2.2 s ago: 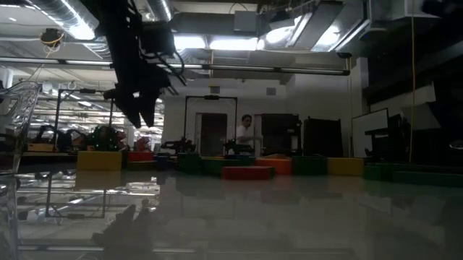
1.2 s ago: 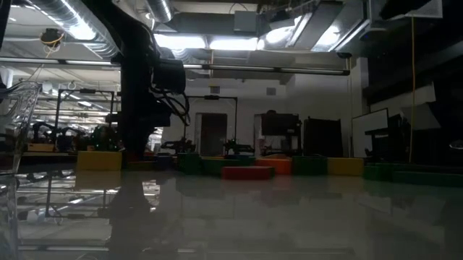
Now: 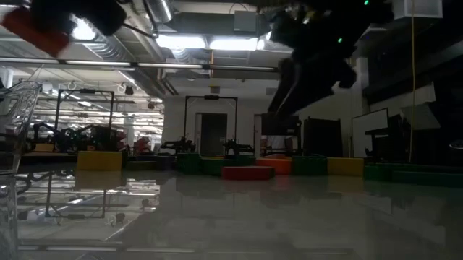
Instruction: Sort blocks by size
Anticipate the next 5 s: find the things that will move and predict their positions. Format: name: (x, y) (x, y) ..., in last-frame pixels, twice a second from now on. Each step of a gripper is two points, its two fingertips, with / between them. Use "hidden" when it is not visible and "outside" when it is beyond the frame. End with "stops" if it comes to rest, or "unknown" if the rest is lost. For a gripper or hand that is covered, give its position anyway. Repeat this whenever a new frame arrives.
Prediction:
large orange block: (273, 166) (273, 166) (273, 166) (272, 166) (269, 166) (268, 166) (263, 162) (250, 150) (242, 144) (238, 139) (239, 138)
small yellow block: hidden hidden hidden hidden hidden hidden hidden (237, 150) (227, 146) (220, 144) (219, 143)
dark green block: (219, 167) (219, 167) (219, 167) (219, 167) (219, 167) (219, 167) (217, 167) (212, 167) (193, 167) (182, 167) (182, 167)
robot's left gripper: (31, 37)/(33, 30) outside outside outside outside (12, 36)/(9, 16) (65, 43)/(62, 24) (138, 46)/(138, 34) (196, 90)/(191, 95) (224, 119)/(221, 131) (231, 128)/(228, 140)
robot's right gripper: (276, 120)/(270, 114) (272, 152)/(275, 147) (273, 160)/(280, 157) (276, 174)/(287, 170) (273, 173)/(282, 171) (278, 186)/(287, 183) (274, 174)/(281, 172) (261, 157)/(266, 157) (256, 151)/(260, 156) (251, 139)/(255, 151) (246, 132)/(251, 148)

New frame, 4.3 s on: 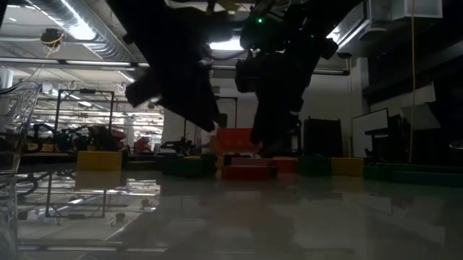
large orange block: (238, 140) (239, 138) (240, 137) (239, 133) (235, 127) (223, 133) (211, 142) (140, 79) (45, 4) hidden hidden
small yellow block: (221, 144) (219, 143) (218, 143) (215, 139) (210, 132) (200, 138) (190, 149) stops
robot's left gripper: (217, 116)/(213, 127) (229, 122)/(227, 134) (232, 132)/(230, 142) (231, 132)/(229, 139) (223, 122)/(221, 126) (217, 128)/(215, 131) (206, 140)/(206, 141) (173, 71)/(171, 66) outside outside outside
robot's right gripper: (252, 143)/(256, 153) (248, 134)/(252, 149) (247, 132)/(252, 148) (247, 133)/(251, 148) (247, 129)/(247, 144) (247, 129)/(246, 144) (243, 137)/(243, 146) (253, 147)/(250, 151) (272, 168)/(266, 168) (269, 172)/(262, 171) (269, 182)/(263, 180)

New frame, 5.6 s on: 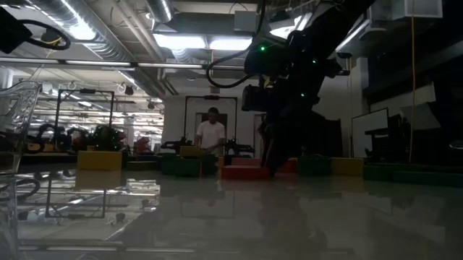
flat green block: (255, 172) (245, 157) (216, 119) (190, 85) (183, 74) (176, 63) (174, 59) (130, 34) hidden hidden hidden
robot's left gripper: outside outside (92, 45)/(92, 29) (145, 51)/(154, 38) (154, 65)/(164, 55) (161, 62)/(170, 51) (167, 54)/(169, 50) (148, 46)/(150, 42) outside outside outside
robot's right gripper: (268, 183)/(265, 182) (265, 169)/(262, 169) (229, 119)/(228, 122) (198, 90)/(200, 92) (193, 84)/(194, 84) (183, 69)/(185, 68) (184, 70)/(185, 68) (194, 81)/(197, 76) (261, 123)/(254, 118) (286, 136)/(277, 133) (317, 156)/(305, 155)

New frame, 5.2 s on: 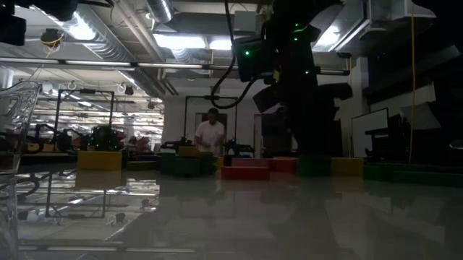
thick green block: (314, 165) (313, 165) (288, 162) (199, 105) (154, 52) (138, 25) (135, 24) (110, 25) (18, 27) hidden hidden
robot's left gripper: outside outside (90, 48)/(87, 33) (132, 63)/(130, 57) (139, 60)/(140, 57) (147, 41)/(148, 37) (147, 38)/(148, 35) (140, 37)/(140, 34) outside outside outside
robot's right gripper: (320, 155)/(308, 156) (315, 170)/(304, 169) (282, 169)/(278, 169) (185, 104)/(184, 106) (145, 45)/(144, 49) outside/(128, 5) outside/(128, 5) (129, 1)/(129, 13) (214, 75)/(214, 77) (256, 98)/(252, 103) (259, 144)/(254, 149)

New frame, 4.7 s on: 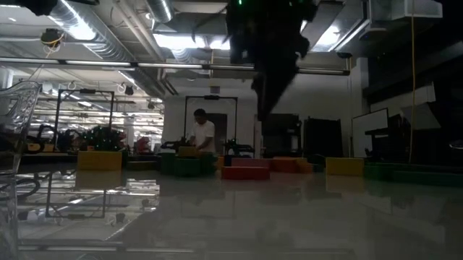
flat red block: (246, 173) (246, 173) (246, 173) (228, 151) (198, 114) (167, 77) (153, 55) (142, 37) (138, 33) (137, 38) (137, 38)
robot's left gripper: outside outside outside (14, 52)/(9, 33) (97, 20)/outside (116, 28)/(122, 8) (125, 34)/(133, 15) (131, 36)/(139, 20) (134, 33)/(136, 28) (132, 37)/(134, 32) (132, 36)/(134, 32)
robot's right gripper: (266, 115)/(262, 122) (263, 154)/(255, 157) (262, 168)/(252, 165) (260, 182)/(254, 179) (236, 164)/(233, 163) (179, 89)/(181, 91) (153, 51)/(157, 54) (146, 38)/(151, 41) (145, 36)/(150, 39) (149, 42)/(155, 44) (149, 41)/(154, 43)

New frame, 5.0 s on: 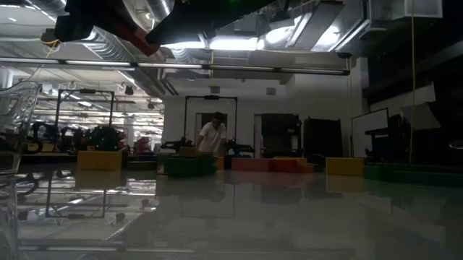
flat red block: (137, 38) (133, 39) (122, 40) hidden hidden hidden hidden hidden hidden hidden hidden
large yellow block: (345, 166) (345, 166) (345, 166) (345, 166) (345, 166) (353, 165) (362, 165) (356, 164) (345, 165) (332, 166) (319, 167)
robot's left gripper: (132, 36)/(134, 32) (131, 36)/(133, 32) (115, 39)/(116, 35) outside outside outside outside outside outside outside outside
robot's right gripper: (149, 41)/(154, 43) (151, 43)/(157, 46) (154, 45)/(160, 47) (231, 116)/(230, 111) (299, 137)/(298, 135) (351, 163)/(349, 162) (352, 168)/(350, 167) (350, 169)/(349, 169) (283, 152)/(286, 159) (274, 151)/(277, 158) (271, 163)/(273, 166)

